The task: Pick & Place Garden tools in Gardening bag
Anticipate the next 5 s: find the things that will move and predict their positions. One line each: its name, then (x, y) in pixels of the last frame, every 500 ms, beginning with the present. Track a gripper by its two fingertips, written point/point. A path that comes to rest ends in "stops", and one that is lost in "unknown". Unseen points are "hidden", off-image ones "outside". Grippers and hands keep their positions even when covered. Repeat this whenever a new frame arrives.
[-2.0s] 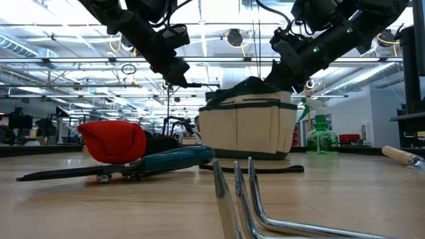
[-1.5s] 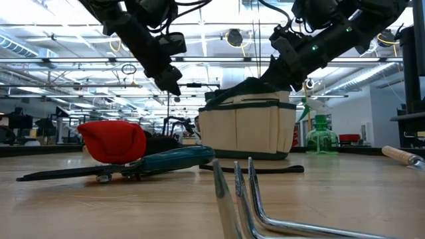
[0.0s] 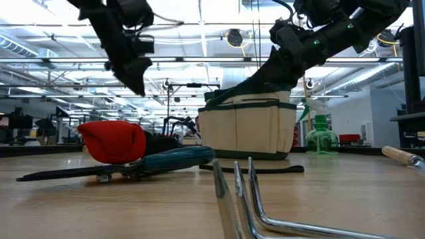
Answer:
wooden-handled weeder: (112, 150) (112, 150) (112, 150) (112, 150) (110, 149) hidden (150, 118) (170, 92) (194, 60) (210, 36) (236, 39)
robot's left gripper: (140, 96)/(145, 97) (126, 114)/(132, 114) (107, 138)/(113, 140) (101, 151)/(108, 153) (104, 151)/(110, 153) (109, 152)/(111, 152) (137, 135)/(139, 135) (173, 94)/(174, 93) (190, 62)/(191, 62) (208, 39)/(208, 38) (234, 40)/(233, 41)
robot's right gripper: (249, 81)/(252, 85) (247, 77)/(249, 81) (247, 77)/(249, 81) (247, 77)/(249, 81) (247, 77)/(249, 81) (247, 77)/(249, 81) (245, 73)/(248, 78) (246, 74)/(248, 77) (250, 70)/(251, 73) (262, 59)/(262, 63) (264, 60)/(264, 63)

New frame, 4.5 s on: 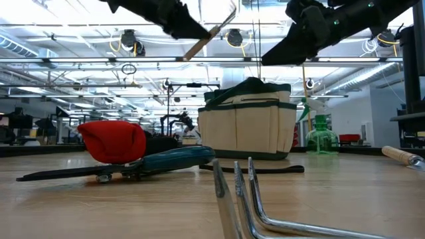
beige and green gardening bag: (247, 121) (247, 121) (247, 121) (242, 122) (237, 122) (235, 122) (239, 122) stops
wooden-handled weeder: (211, 34) (238, 39) (246, 77) hidden hidden hidden hidden hidden hidden hidden hidden
robot's left gripper: (210, 37)/(210, 36) (235, 43)/(235, 44) (245, 81)/(244, 81) (228, 107)/(226, 108) (224, 121)/(221, 123) (225, 120)/(220, 124) (224, 115)/(220, 117) (221, 86)/(219, 89) (204, 66)/(204, 67) (194, 69)/(194, 70) (194, 70)/(194, 70)
robot's right gripper: (263, 58)/(262, 62) (264, 60)/(264, 63) (277, 80)/(276, 83) (280, 84)/(279, 87) (279, 82)/(278, 85) (279, 82)/(278, 85) (290, 92)/(290, 97) (310, 108)/(313, 113) (350, 112)/(355, 119) (392, 119)/(401, 125) (413, 156)/(424, 161)

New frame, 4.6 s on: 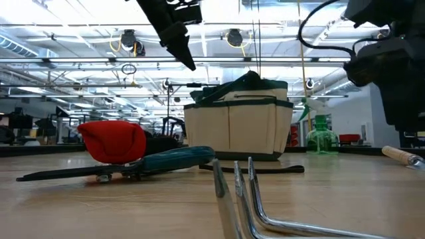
wooden-handled narrow garden tool: (417, 161) (410, 161) (402, 160) (400, 160) (397, 160) (382, 152) (364, 138) (336, 97) (308, 57) (291, 61) (275, 76)
robot's left gripper: (194, 69)/(194, 70) (194, 70)/(194, 70) (194, 70)/(194, 70) (194, 70)/(194, 70) (194, 70)/(194, 70) (194, 70)/(194, 70) (188, 71)/(188, 71) (183, 71)/(182, 71) (173, 42)/(172, 40) (154, 49)/(153, 48) (153, 53)/(152, 52)
robot's right gripper: (394, 121)/(404, 126) (410, 155)/(421, 160) (384, 135)/(392, 143) (379, 149)/(386, 155) (370, 159)/(374, 163) (349, 156)/(350, 158) (332, 129)/(333, 133) (296, 43)/(294, 50) (285, 32)/(283, 38) (260, 21)/(259, 26) (228, 37)/(228, 40)

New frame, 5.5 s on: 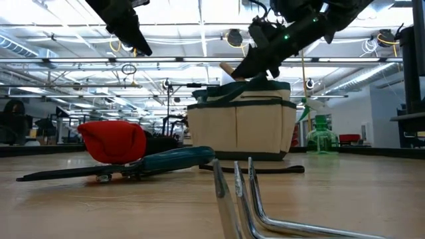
beige and green gardening bag: (242, 121) (255, 122) (271, 123) (280, 123) (280, 123) (278, 123) (275, 123) (270, 120) (277, 117) (276, 116) (272, 116)
robot's left gripper: (152, 55)/(152, 55) (152, 55)/(152, 54) (152, 55)/(152, 54) (152, 55)/(152, 54) (152, 55)/(152, 54) (152, 55)/(152, 54) (152, 55)/(152, 54) (151, 56)/(152, 55) (151, 56)/(151, 55) (151, 56)/(152, 54) (200, 64)/(200, 62)
robot's right gripper: (234, 76)/(235, 77) (245, 92)/(246, 92) (258, 111)/(258, 110) (266, 122)/(266, 121) (265, 122)/(265, 119) (261, 118)/(261, 116) (255, 112)/(256, 110) (251, 103)/(252, 101) (250, 79)/(251, 79) (248, 94)/(248, 92) (246, 92)/(247, 92)

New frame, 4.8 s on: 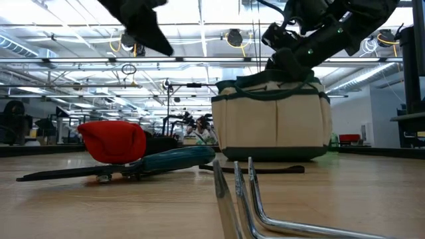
beige and green gardening bag: (272, 116) (272, 116) (271, 117) (269, 116) (267, 116) (266, 117) (266, 117) (273, 116) (283, 115) (294, 114) (294, 114)
robot's left gripper: (173, 56)/(173, 54) (227, 77)/(227, 77) (228, 83)/(228, 82) (225, 87)/(225, 87) (217, 97)/(217, 97) (216, 98)/(216, 98) (216, 98)/(216, 98) (216, 98)/(217, 98) (225, 87)/(226, 86) (224, 89)/(225, 88) (221, 93)/(222, 92)
robot's right gripper: (246, 91)/(247, 92) (246, 92)/(247, 93) (246, 92)/(247, 92) (243, 88)/(245, 89) (242, 78)/(244, 82) (244, 56)/(245, 63) (290, 34)/(273, 50) (405, 59)/(361, 81) (414, 83)/(363, 85) outside/(389, 12) outside

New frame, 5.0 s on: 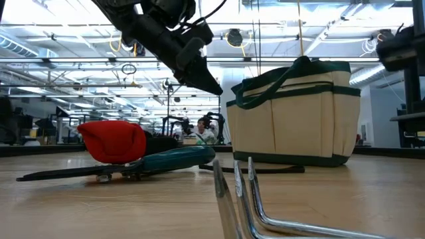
wooden-handled trowel: hidden hidden hidden hidden hidden (403, 73) (364, 8) (309, 20) (282, 44) (277, 67) (275, 78)
robot's left gripper: (221, 93)/(222, 92) (215, 99)/(216, 99) (215, 99)/(216, 99) (216, 99)/(216, 99) (216, 99)/(216, 98) (216, 98)/(217, 98) (217, 97)/(218, 97) (223, 89)/(224, 88) (230, 69)/(231, 69) (236, 58)/(236, 59) (237, 57)/(235, 61)
robot's right gripper: outside outside outside outside outside outside (372, 7)/(362, 18) (312, 16)/(308, 24) (283, 47)/(282, 53) (285, 77)/(286, 83) (290, 83)/(292, 89)

